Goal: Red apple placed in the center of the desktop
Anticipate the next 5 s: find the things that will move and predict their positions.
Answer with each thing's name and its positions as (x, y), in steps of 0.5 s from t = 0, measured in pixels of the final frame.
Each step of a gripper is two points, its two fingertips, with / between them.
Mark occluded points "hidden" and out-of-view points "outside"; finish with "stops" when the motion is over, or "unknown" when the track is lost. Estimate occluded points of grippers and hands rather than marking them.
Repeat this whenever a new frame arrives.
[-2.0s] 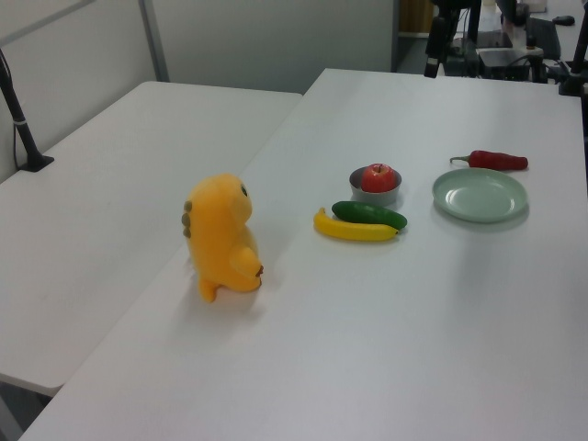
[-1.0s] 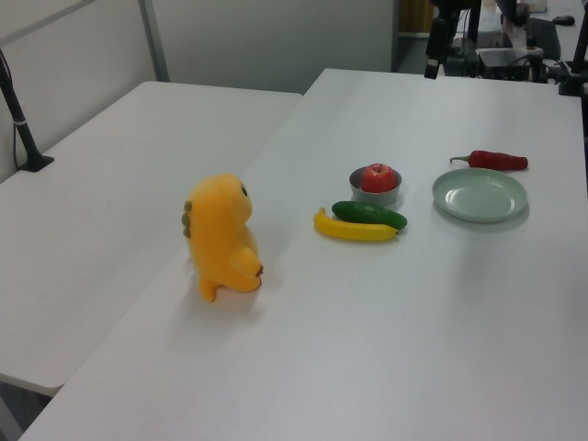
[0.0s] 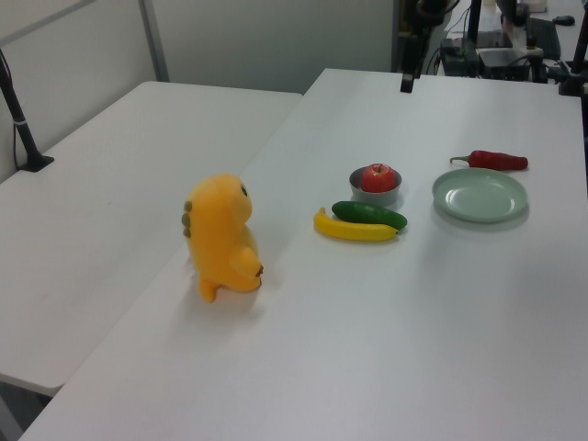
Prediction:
red apple: (379, 181) (379, 181) (379, 181) (379, 181) (379, 181) (379, 181) (379, 181) (378, 181) (376, 177) (378, 142) (397, 102)
gripper: (413, 81)/(405, 94) (387, 113)/(382, 128) (373, 135)/(369, 154) (373, 150)/(371, 171) (376, 163)/(375, 185) (376, 170)/(376, 194) (377, 174)/(378, 198) (377, 177)/(377, 197) (375, 174)/(375, 194) (373, 142)/(373, 162) (395, 96)/(394, 115)

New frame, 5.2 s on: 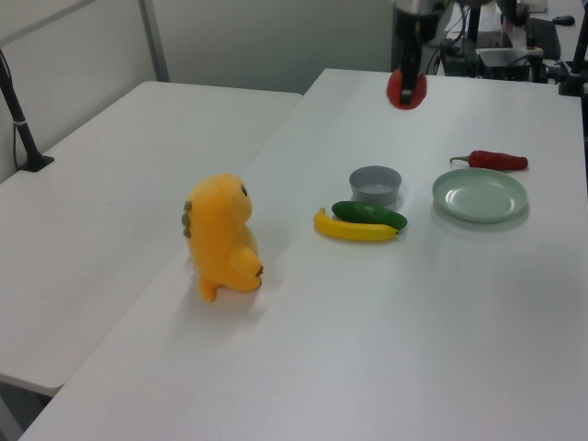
red apple: (406, 89) (452, 81) (473, 107) (444, 129) (420, 152) (415, 169) (415, 175) stops
gripper: (406, 85)/(405, 104) (452, 77)/(452, 93) (474, 106)/(472, 121) (443, 126)/(439, 143) (420, 150)/(415, 167) (416, 165)/(412, 183) (415, 173)/(412, 191) (416, 170)/(412, 192) (412, 154)/(407, 176) (424, 92)/(411, 110) (443, 61)/(426, 76)

